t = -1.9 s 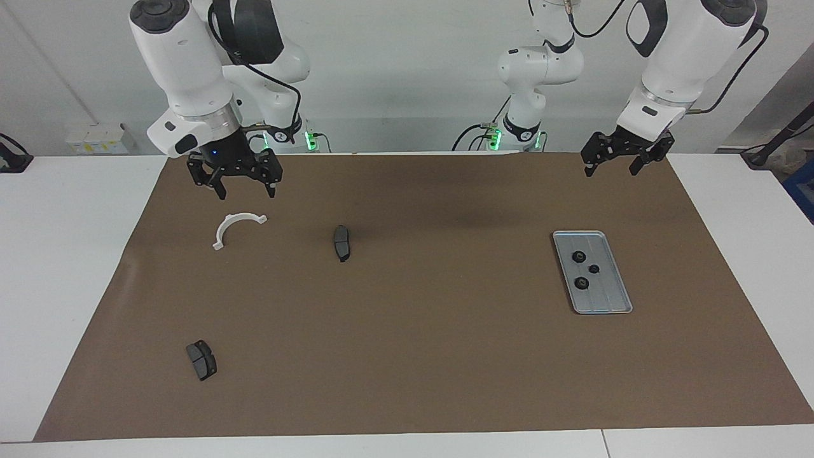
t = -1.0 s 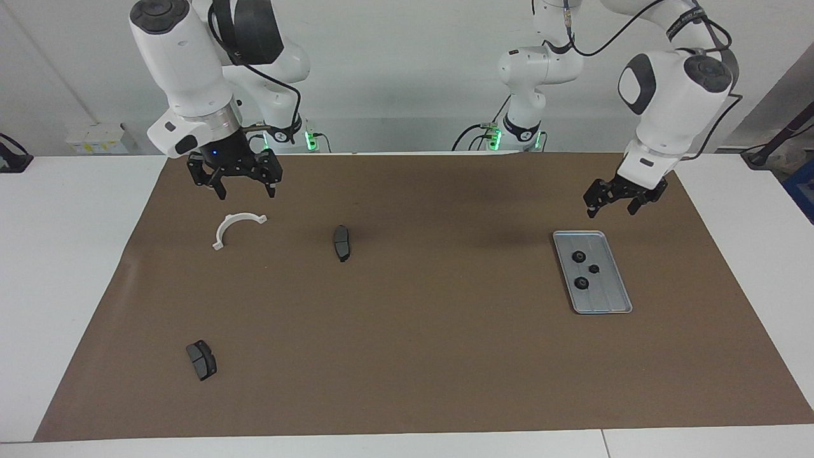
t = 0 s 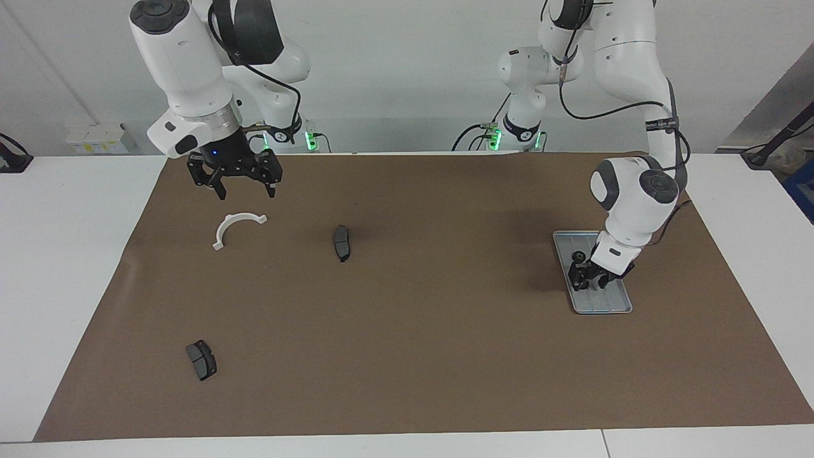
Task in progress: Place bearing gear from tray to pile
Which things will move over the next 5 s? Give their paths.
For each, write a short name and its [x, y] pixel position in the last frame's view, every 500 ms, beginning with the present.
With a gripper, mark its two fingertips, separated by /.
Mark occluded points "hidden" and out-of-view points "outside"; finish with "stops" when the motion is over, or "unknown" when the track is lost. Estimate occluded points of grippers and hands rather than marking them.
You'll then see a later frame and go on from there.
black bearing gear: [581, 282] [581, 282] [566, 282] [504, 277] [445, 263] stops
robot's left gripper: [578, 288]/[601, 285] [578, 285]/[592, 284] [578, 285]/[590, 284] [494, 281]/[505, 277] [439, 266]/[451, 263] [470, 275]/[500, 262] [577, 276]/[607, 267] [583, 274]/[605, 268] [584, 271]/[599, 266] [587, 270]/[594, 268] [592, 274]/[599, 271]
robot's right gripper: [225, 196]/[270, 194] [225, 196]/[270, 194] [224, 196]/[269, 195] [224, 196]/[269, 195] [224, 196]/[269, 195] [237, 208]/[282, 206] [314, 241]/[355, 242] [367, 248]/[406, 248] [408, 251]/[444, 253] [427, 265]/[461, 267] [429, 267]/[464, 268]

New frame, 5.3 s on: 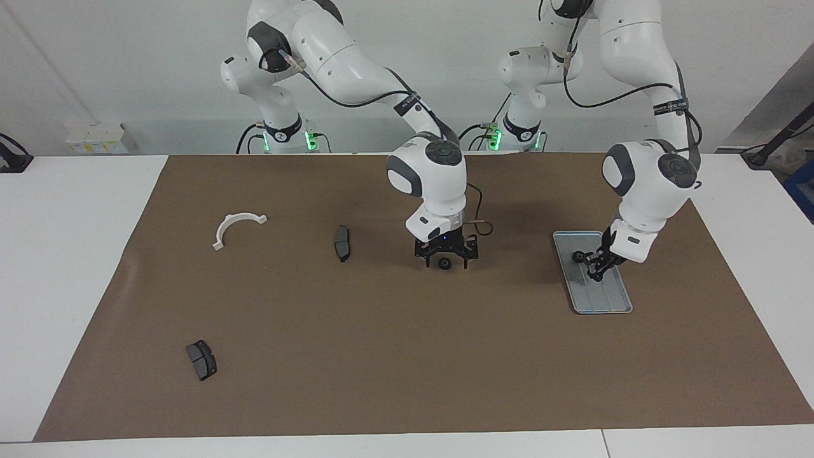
black bearing gear: [444, 263] [444, 263] [444, 263] [444, 263] [444, 263] [444, 263] [443, 263] [440, 262] [377, 279] [307, 294] [255, 296]
small black bearing gear: [595, 276] [558, 279] [532, 280] [527, 280] [531, 281] [536, 282] [534, 282] [534, 282] [491, 279] [450, 277] [440, 277]
robot's left gripper: [589, 277]/[597, 275] [545, 280]/[551, 277] [525, 282]/[532, 279] [525, 283]/[532, 280] [528, 284]/[535, 280] [533, 285]/[539, 281] [531, 285]/[538, 281] [532, 285]/[538, 281] [499, 283]/[506, 281] [437, 277]/[444, 275] [443, 284]/[467, 276]
robot's right gripper: [431, 265]/[465, 267] [432, 266]/[465, 267] [432, 265]/[465, 267] [433, 269]/[466, 272] [434, 275]/[466, 276] [425, 267]/[458, 267] [433, 267]/[446, 267] [432, 268]/[445, 268] [364, 294]/[379, 295] [292, 297]/[306, 297] [241, 299]/[255, 299]

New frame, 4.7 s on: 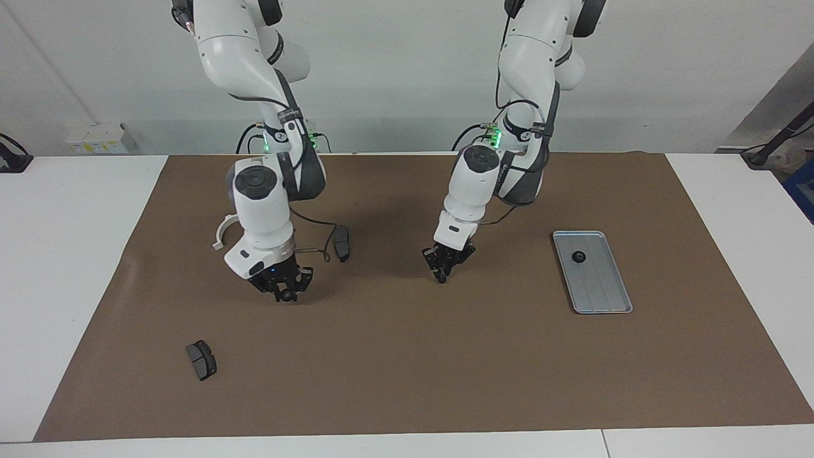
black bearing gear: [287, 296] [237, 295] [228, 294] stops
black bearing gear: [579, 257] [579, 257] hidden [579, 257] [579, 257] [579, 257] [579, 257] [581, 263] [573, 269] [567, 272] [559, 272]
robot's left gripper: [437, 279]/[447, 276] [478, 292]/[507, 280] [583, 285]/[614, 278] [574, 262]/[600, 260] [571, 260]/[591, 258] [570, 260]/[587, 258] [573, 260]/[585, 259] [582, 268]/[595, 266] [569, 276]/[581, 274] [566, 277]/[578, 275] [521, 278]/[533, 275]
robot's right gripper: [265, 301]/[279, 300] [228, 298]/[242, 298] [216, 295]/[230, 296] [222, 294]/[258, 293] [303, 279]/[342, 279] [373, 277]/[411, 278] [411, 277]/[446, 279] [429, 279]/[455, 280] [433, 280]/[450, 281] [437, 280]/[445, 280] [409, 286]/[418, 287]

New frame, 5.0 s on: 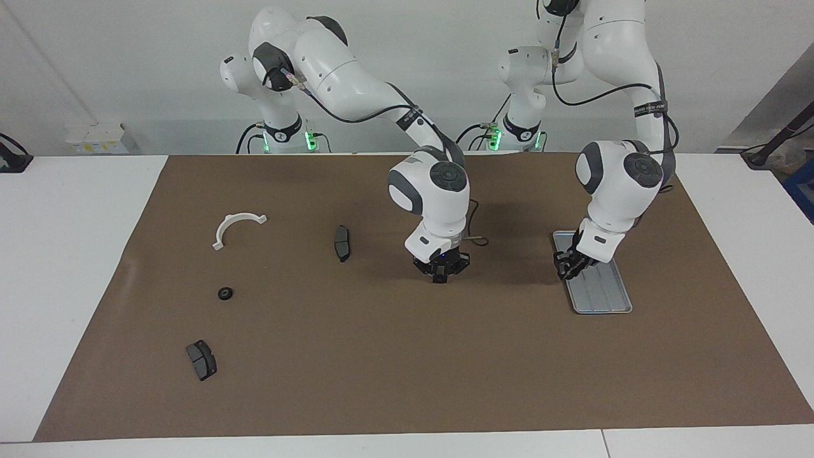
small black bearing gear: [440, 277] [334, 283] [302, 271] [284, 256] stops
black bearing gear: [565, 272] [461, 263] [434, 260] [422, 259] [420, 258] [420, 258] [420, 258] [420, 258] [420, 258] [418, 260] [413, 263]
robot's left gripper: [527, 279]/[539, 275] [446, 268]/[458, 266] [420, 259]/[432, 257] [407, 257]/[432, 254] [456, 273]/[489, 265] [574, 247]/[609, 241] [593, 206]/[631, 202] [587, 193]/[625, 189] [586, 194]/[624, 189] [590, 194]/[628, 189] [597, 193]/[634, 188]
robot's right gripper: [412, 286]/[421, 286] [324, 289]/[333, 290] [283, 264]/[292, 264] [278, 253]/[288, 254] [272, 256]/[308, 256] [334, 257]/[370, 258] [390, 257]/[425, 259] [403, 264]/[436, 266] [409, 265]/[427, 267] [413, 264]/[423, 265] [389, 277]/[400, 279]

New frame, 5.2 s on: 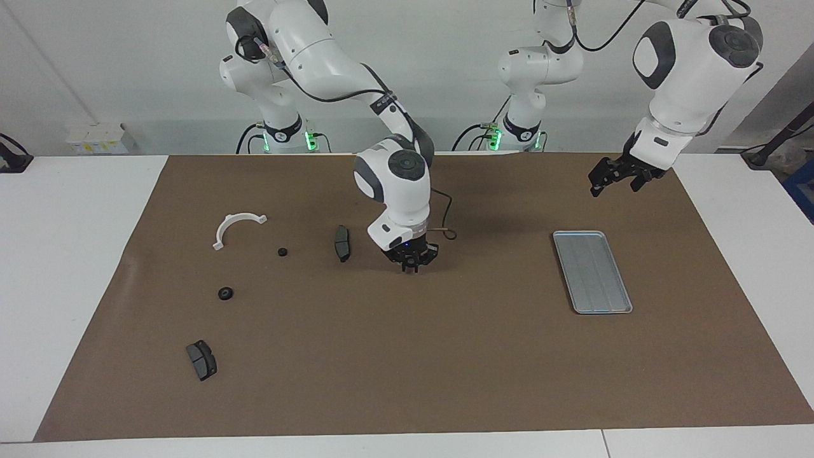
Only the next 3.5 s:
black bearing gear: [411, 265] [298, 306] [269, 318] stops
robot's right gripper: [364, 288]/[375, 290] [279, 316]/[290, 318] [256, 326]/[270, 328] [234, 318]/[272, 322] [209, 267]/[253, 271] [199, 208]/[245, 212] [206, 199]/[251, 203] [210, 191]/[254, 195]

